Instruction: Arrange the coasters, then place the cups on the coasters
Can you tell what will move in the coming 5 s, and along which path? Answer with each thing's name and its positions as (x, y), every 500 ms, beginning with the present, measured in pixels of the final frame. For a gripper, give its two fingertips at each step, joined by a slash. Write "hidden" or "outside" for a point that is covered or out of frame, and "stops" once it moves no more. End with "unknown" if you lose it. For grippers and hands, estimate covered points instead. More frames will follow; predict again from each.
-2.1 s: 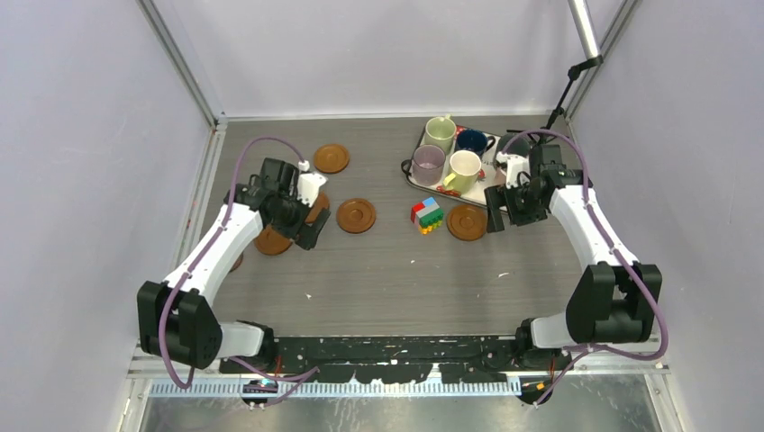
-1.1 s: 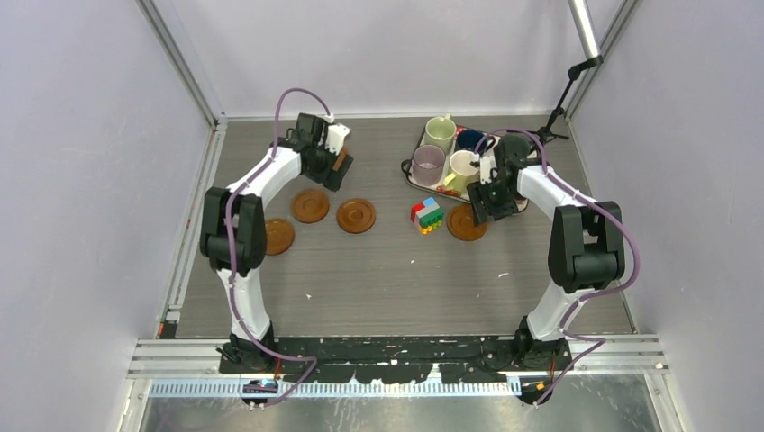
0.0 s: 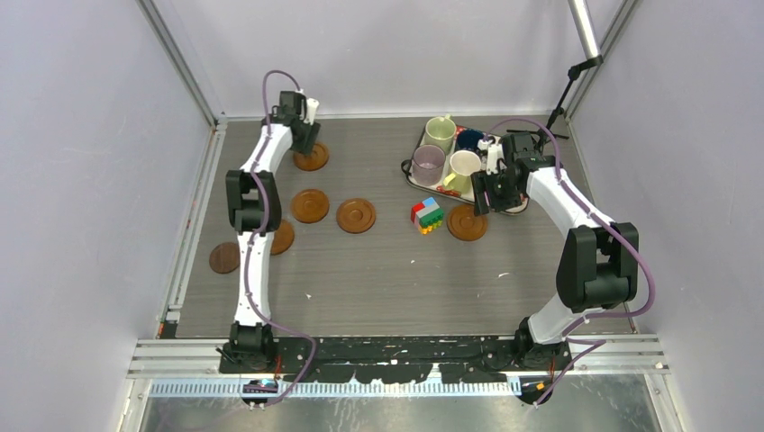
brown wooden coaster: (467, 222) (467, 222) (467, 222) (467, 222) (466, 222) (465, 223) (459, 238) (439, 258) (414, 263) stops
robot's left gripper: (288, 147)/(306, 153) (270, 150)/(294, 155) (292, 170)/(315, 181) (306, 177)/(328, 188) (302, 180)/(326, 191) (300, 178)/(324, 189) (297, 178)/(321, 188) (288, 181)/(313, 189) (302, 190)/(323, 201) (332, 193)/(349, 209) (339, 189)/(354, 205)
robot's right gripper: (476, 213)/(494, 209) (475, 208)/(494, 204) (473, 210)/(492, 206) (476, 223)/(493, 219) (473, 226)/(485, 223) (474, 232)/(487, 230) (474, 244)/(483, 239) (447, 268)/(453, 259) (403, 251)/(409, 241) (420, 222)/(436, 203) (448, 233)/(472, 216)

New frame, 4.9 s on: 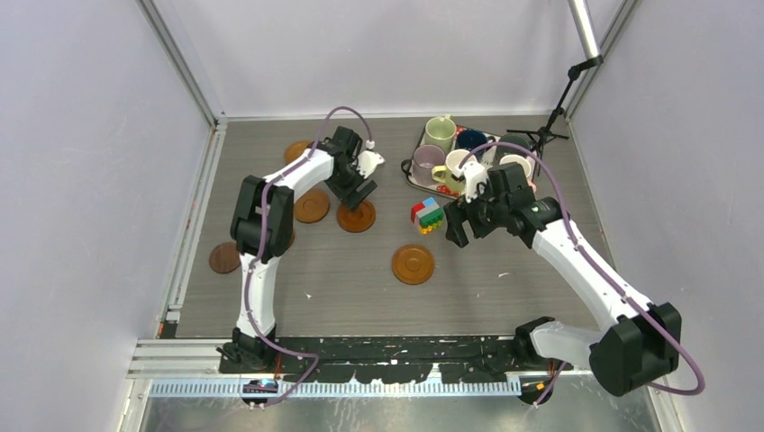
brown wooden coaster: (356, 215) (355, 189) (354, 164) (355, 155) stops
brown wooden coaster: (310, 205) (310, 205) (310, 205) (310, 205) (310, 205) (310, 205) (312, 206) (323, 210) (350, 208) (358, 202) (358, 202)
robot's left gripper: (339, 192)/(354, 209) (336, 156)/(352, 168) (333, 146)/(350, 157) (334, 138)/(353, 150) (312, 134)/(336, 148) (288, 181)/(310, 192) (291, 196)/(310, 205) (308, 199)/(319, 206) (340, 195)/(350, 202) (344, 188)/(359, 198) (287, 176)/(311, 192)
robot's right gripper: (447, 236)/(471, 219) (449, 230)/(473, 214) (449, 231)/(473, 214) (449, 231)/(473, 214) (447, 229)/(471, 213) (435, 216)/(459, 202) stops

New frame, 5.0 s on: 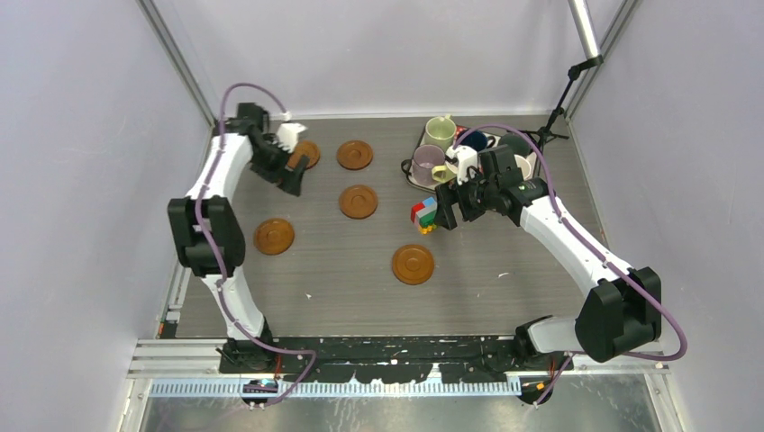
brown wooden coaster: (273, 236) (273, 236) (275, 234) (282, 225) (289, 214) (297, 203) stops
dark walnut coaster: hidden (226, 257) (226, 257) hidden hidden hidden (226, 257) (226, 257) (228, 257) (252, 253) (278, 248)
robot's left gripper: (278, 179)/(302, 194) (261, 215)/(278, 227) (266, 218)/(278, 227) (283, 199)/(293, 206) (287, 189)/(298, 194) (281, 184)/(300, 192) (218, 233)/(240, 236) (208, 248)/(224, 251) (211, 254)/(224, 256) (241, 246)/(250, 249) (273, 237)/(281, 242)

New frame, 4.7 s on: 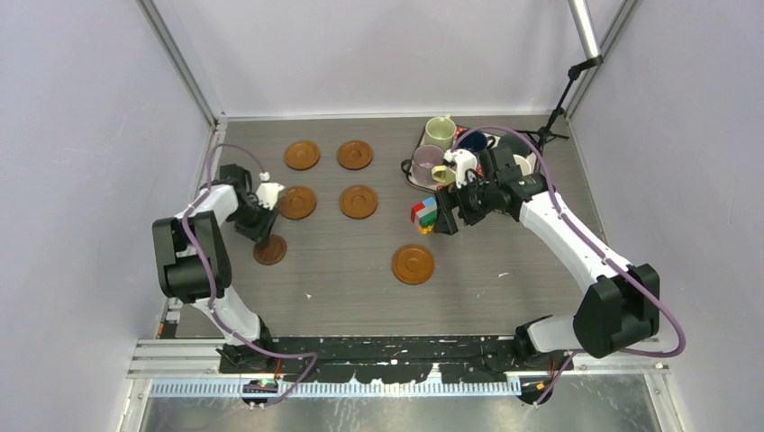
brown wooden coaster: (413, 264) (413, 264) (413, 264) (413, 264) (413, 264) (413, 264) (413, 264) (413, 264) (403, 266) (369, 266) (356, 266)
dark walnut coaster: (270, 249) (285, 247) (285, 247) (285, 252) (285, 260) stops
robot's left gripper: (259, 240)/(267, 245) (277, 237)/(285, 243) (284, 242)/(292, 249) (283, 249)/(293, 259) (281, 258)/(293, 269) (339, 237)/(353, 257) (383, 243)/(398, 263) (395, 240)/(410, 259) (396, 245)/(405, 260) (348, 248)/(356, 260) (337, 244)/(354, 264)
robot's right gripper: (435, 229)/(457, 216) (436, 231)/(458, 217) (436, 231)/(458, 217) (437, 231)/(459, 216) (437, 230)/(459, 216) (451, 210)/(477, 199) (468, 197)/(497, 190) (466, 199)/(494, 192) (464, 202)/(491, 194) (460, 206)/(485, 199) (449, 209)/(472, 199)

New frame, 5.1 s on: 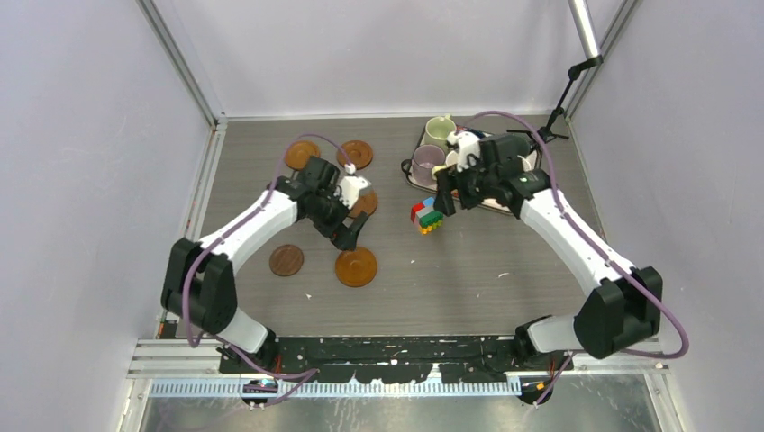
multicoloured toy brick block: (427, 215) (428, 215) (428, 217) (453, 242) stops
robot's left gripper: (334, 228)/(354, 248) (319, 221)/(343, 235) stops
robot's right gripper: (435, 206)/(457, 195) (397, 195)/(414, 184) (409, 204)/(418, 196) (439, 230)/(447, 221) (439, 213)/(449, 202) (434, 203)/(442, 193) (437, 193)/(438, 191) (441, 209)/(442, 209) (441, 207)/(448, 198) (441, 194)/(444, 188) (442, 191)/(442, 190)

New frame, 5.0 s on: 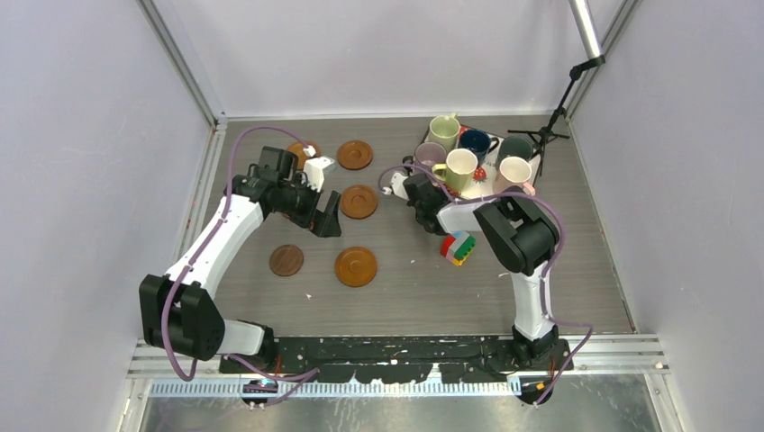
multicoloured toy brick block: (457, 246) (457, 246) hidden hidden (463, 275) stops
white patterned tray: (475, 168) (474, 180) (468, 200) (463, 216) (463, 222) stops
light green mug: (444, 131) (442, 144) (432, 168) (424, 186) (421, 195) stops
mauve mug: (429, 161) (427, 175) (421, 201) (418, 222) (418, 230) hidden (418, 226) (418, 226) (418, 226) (413, 222) (390, 206)
yellow mug: (460, 168) (460, 182) (455, 207) (454, 225) (456, 232) stops
navy blue mug: (475, 144) (474, 157) (466, 179) (460, 195) (458, 202) stops
dark green mug: (516, 152) (516, 165) (509, 184) (504, 197) (503, 200) (503, 200) hidden (503, 200) stops
pink mug: (513, 178) (514, 191) (512, 212) (511, 227) stops
robot's left gripper: (316, 218)/(340, 232) (316, 218)/(340, 232) (315, 218)/(339, 232) (315, 214)/(339, 228) (315, 210)/(340, 225) (320, 179)/(344, 195) (365, 215)/(385, 240) (384, 230)/(401, 248) (393, 235)/(404, 246) (393, 240)/(396, 244) (362, 216)/(366, 220)
robot's right gripper: (442, 191)/(442, 190) (440, 206)/(440, 206) (435, 233)/(435, 232) (435, 254)/(435, 253) (438, 273)/(439, 257) (420, 245)/(431, 222) (452, 207)/(478, 192) (477, 193)/(504, 190) stops

